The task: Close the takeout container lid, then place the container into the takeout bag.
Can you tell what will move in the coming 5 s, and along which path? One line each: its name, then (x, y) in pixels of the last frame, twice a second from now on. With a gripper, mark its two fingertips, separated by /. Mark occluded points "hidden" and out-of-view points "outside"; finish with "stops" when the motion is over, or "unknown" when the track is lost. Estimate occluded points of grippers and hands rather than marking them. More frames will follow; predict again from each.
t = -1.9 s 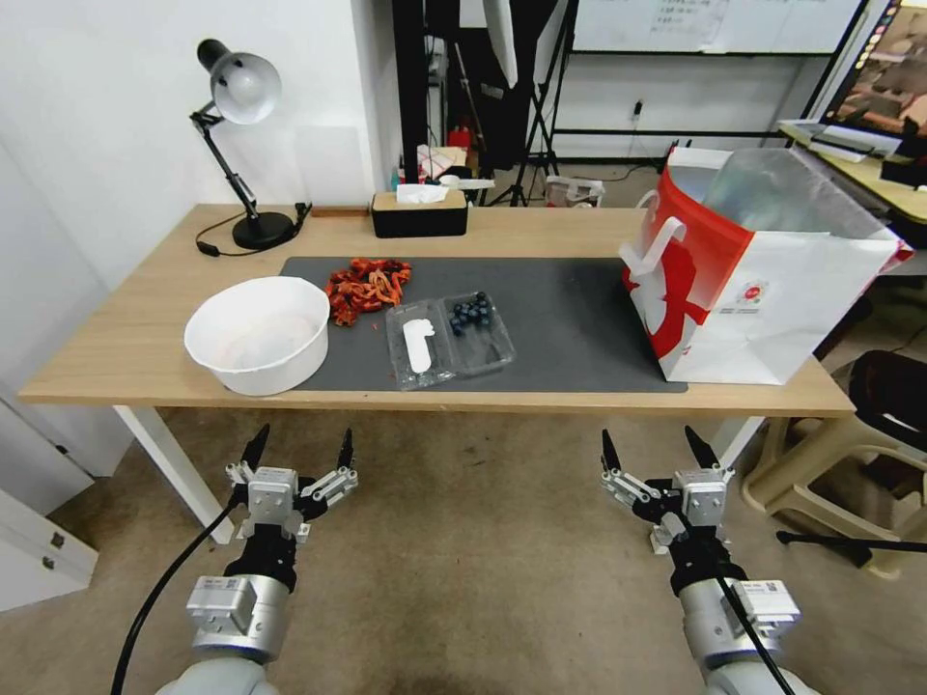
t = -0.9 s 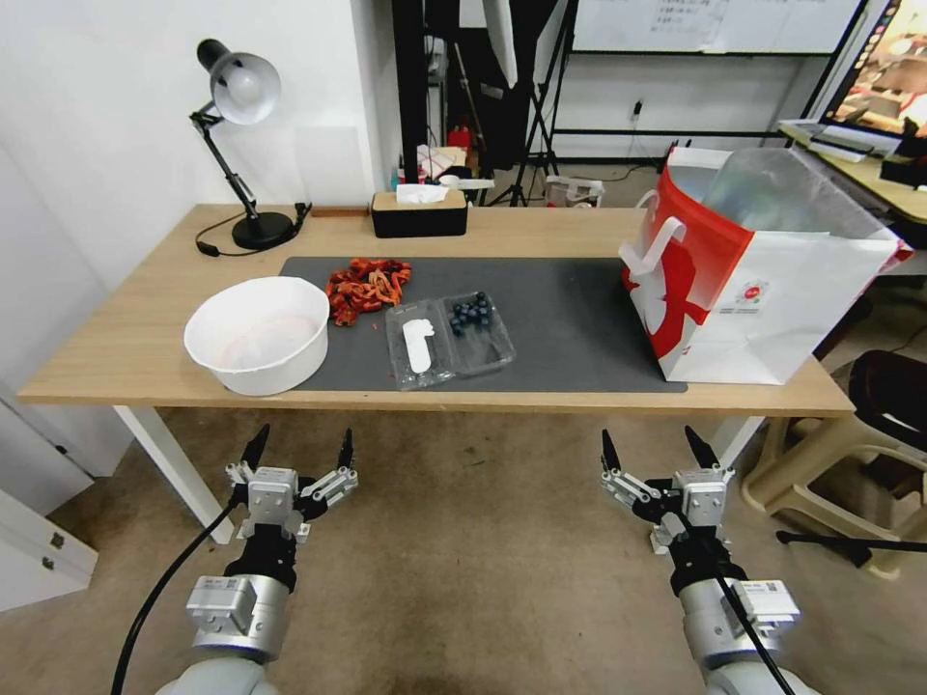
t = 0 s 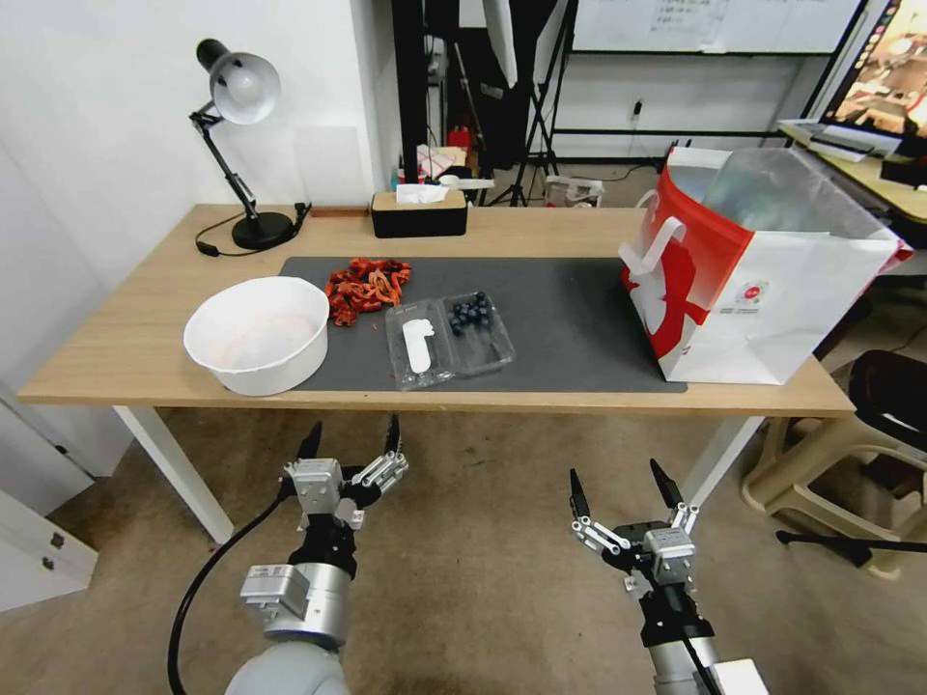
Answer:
robot's left gripper: (323, 423)/(396, 415) (319, 431)/(391, 424) (319, 433)/(391, 427) (327, 435)/(397, 432) (329, 437)/(398, 435) (321, 443)/(389, 439) (318, 442)/(386, 438) stops
robot's right gripper: (650, 462)/(573, 472) (655, 460)/(578, 469) (656, 459)/(580, 468) (656, 444)/(580, 453) (650, 370)/(578, 380) (595, 322)/(531, 333) (553, 312)/(495, 326) (537, 325)/(483, 340) (541, 330)/(486, 343) (548, 336)/(493, 347) (553, 341)/(496, 351)

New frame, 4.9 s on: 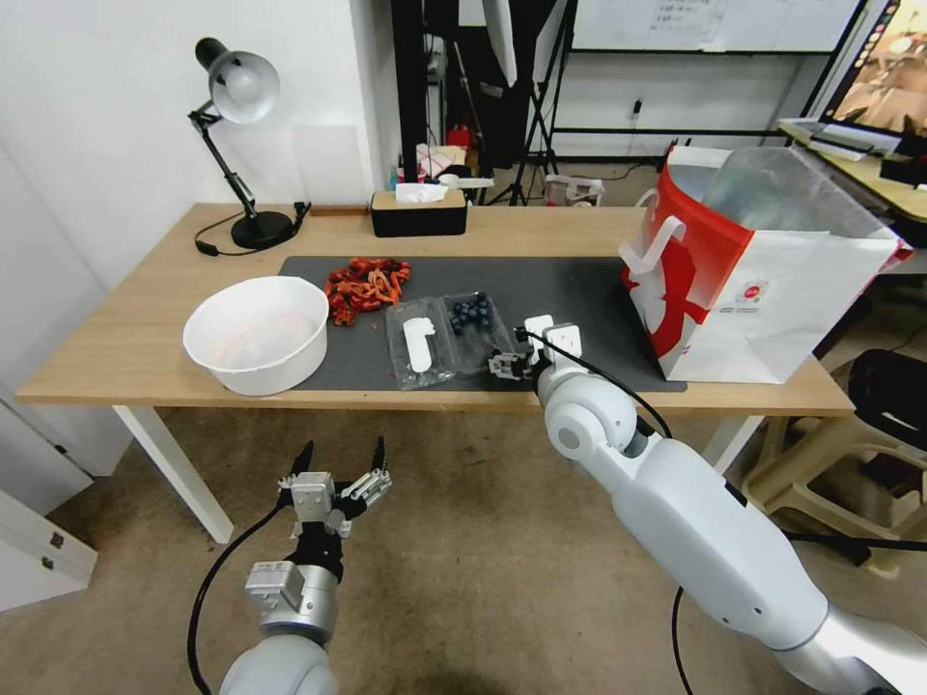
robot's left gripper: (314, 443)/(381, 437) (312, 442)/(379, 437) (309, 442)/(376, 436) (308, 441)/(375, 435) (307, 438)/(375, 431) (312, 441)/(378, 433) (313, 447)/(380, 439) (314, 447)/(381, 438) (328, 437)/(391, 424) (372, 398)/(413, 367) (441, 378)/(470, 337)
robot's right gripper: (553, 339)/(496, 349) (551, 348)/(494, 356) (542, 354)/(485, 361) (546, 347)/(488, 355) (597, 294)/(532, 304) (656, 368)/(582, 377) (655, 442)/(580, 447) (654, 452)/(579, 453) (639, 451)/(566, 455) (625, 453)/(553, 460) (622, 464)/(549, 469)

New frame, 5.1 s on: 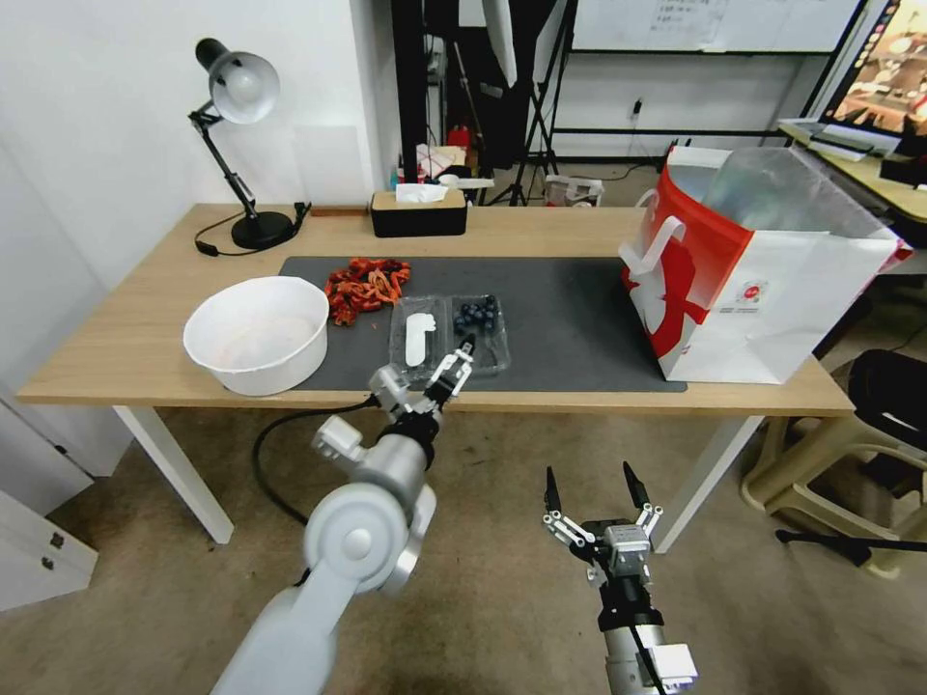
clear plastic takeout container with blueberries: (449, 337) (449, 337) (449, 337) (449, 337) (449, 337) (449, 326) (455, 319) (463, 315) (466, 313) (471, 313) (475, 314)
robot's left gripper: (448, 377)/(478, 335) (450, 375)/(482, 333) (447, 379)/(480, 338) (439, 382)/(472, 341) (432, 377)/(463, 334) (432, 355)/(459, 312) (429, 339)/(462, 303) (431, 319)/(472, 296) (432, 304)/(479, 302) (443, 302)/(489, 306) (457, 289)/(502, 298)

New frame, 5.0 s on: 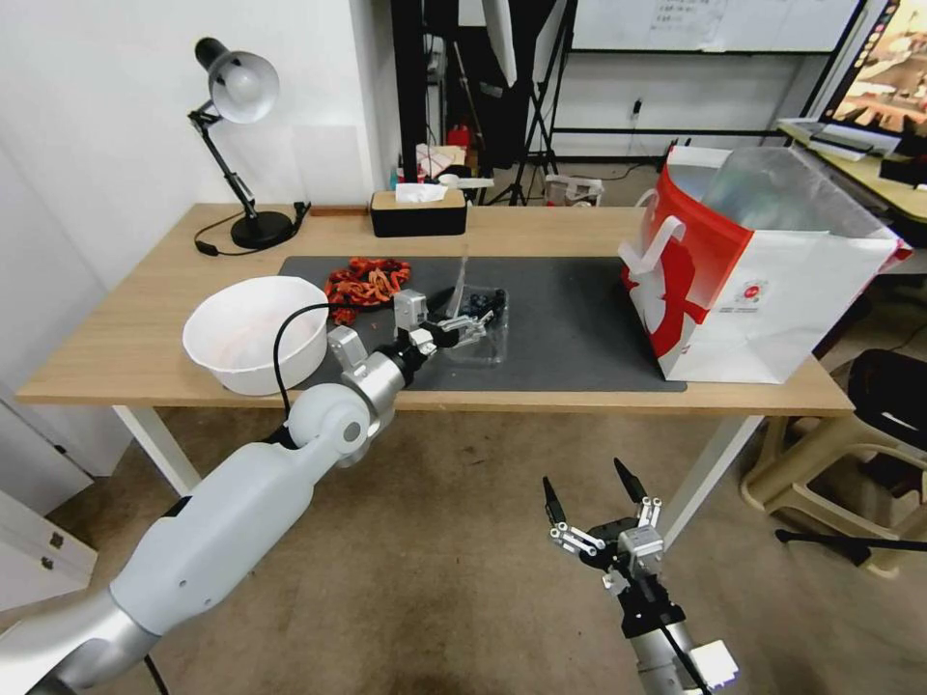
robot's left gripper: (457, 289)/(502, 298) (488, 297)/(529, 300) (492, 314)/(532, 296) (487, 327)/(507, 318) (493, 323)/(494, 323) stops
robot's right gripper: (613, 461)/(545, 480) (614, 462)/(546, 481) (615, 461)/(546, 479) (619, 445)/(551, 460) (614, 378)/(562, 371) (582, 334)/(546, 308) (546, 315)/(510, 286) (529, 315)/(488, 289) (510, 326)/(470, 299) (495, 325)/(465, 303) (488, 321)/(482, 317)

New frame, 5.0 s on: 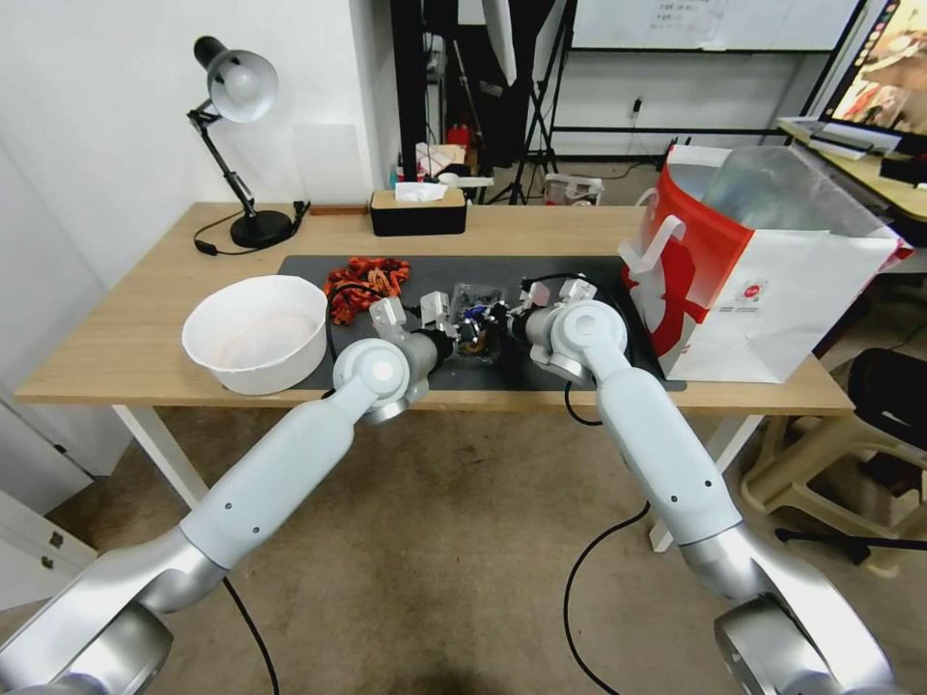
clear plastic takeout container with blueberries: (475, 323) (482, 326) (475, 319) (486, 292) (497, 265) (584, 206) (721, 124) (804, 75) hidden hidden hidden
robot's left gripper: (486, 321)/(487, 321) (446, 311)/(446, 311) (389, 329)/(408, 328) (332, 367)/(386, 369) (313, 398)/(374, 395) (313, 413)/(374, 408) (314, 419)/(374, 414) (319, 422)/(378, 418) (319, 422)/(379, 418) (318, 420)/(379, 416) (315, 414)/(374, 410)
robot's right gripper: (488, 321)/(482, 317) (497, 320)/(492, 315) (490, 309)/(485, 305) (494, 301)/(489, 297) (509, 278)/(504, 273) (582, 149)/(576, 144) (771, 55)/(761, 51) (846, 92)/(835, 89) (835, 155)/(785, 136) (779, 150)/(710, 131) (717, 226)/(646, 234)

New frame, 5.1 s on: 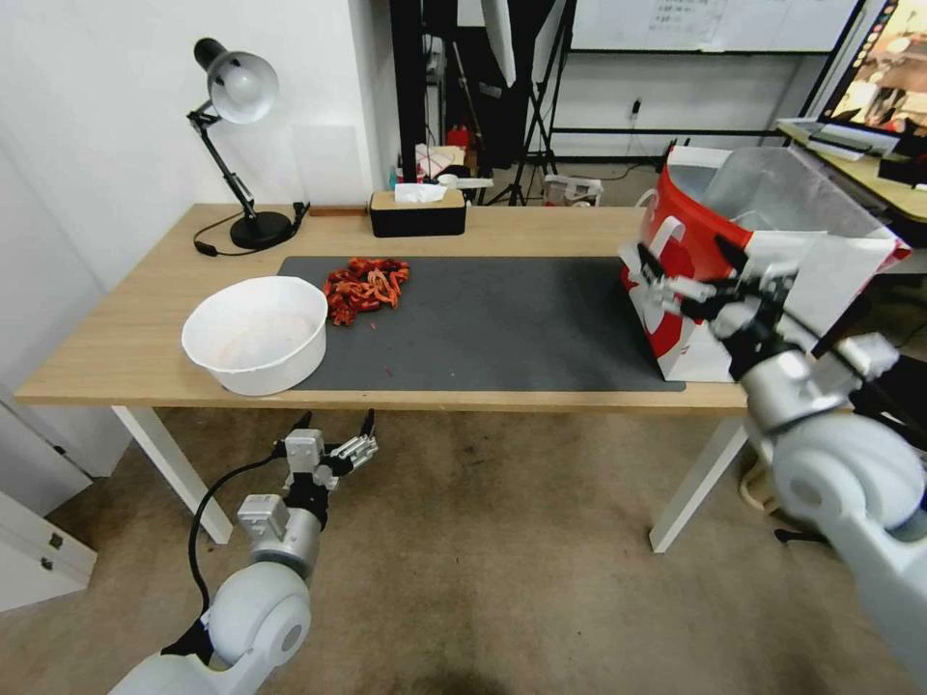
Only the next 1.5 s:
robot's right gripper: (710, 245)/(640, 253) (714, 392)/(648, 395) (712, 447)/(647, 443) (712, 444)/(648, 439)

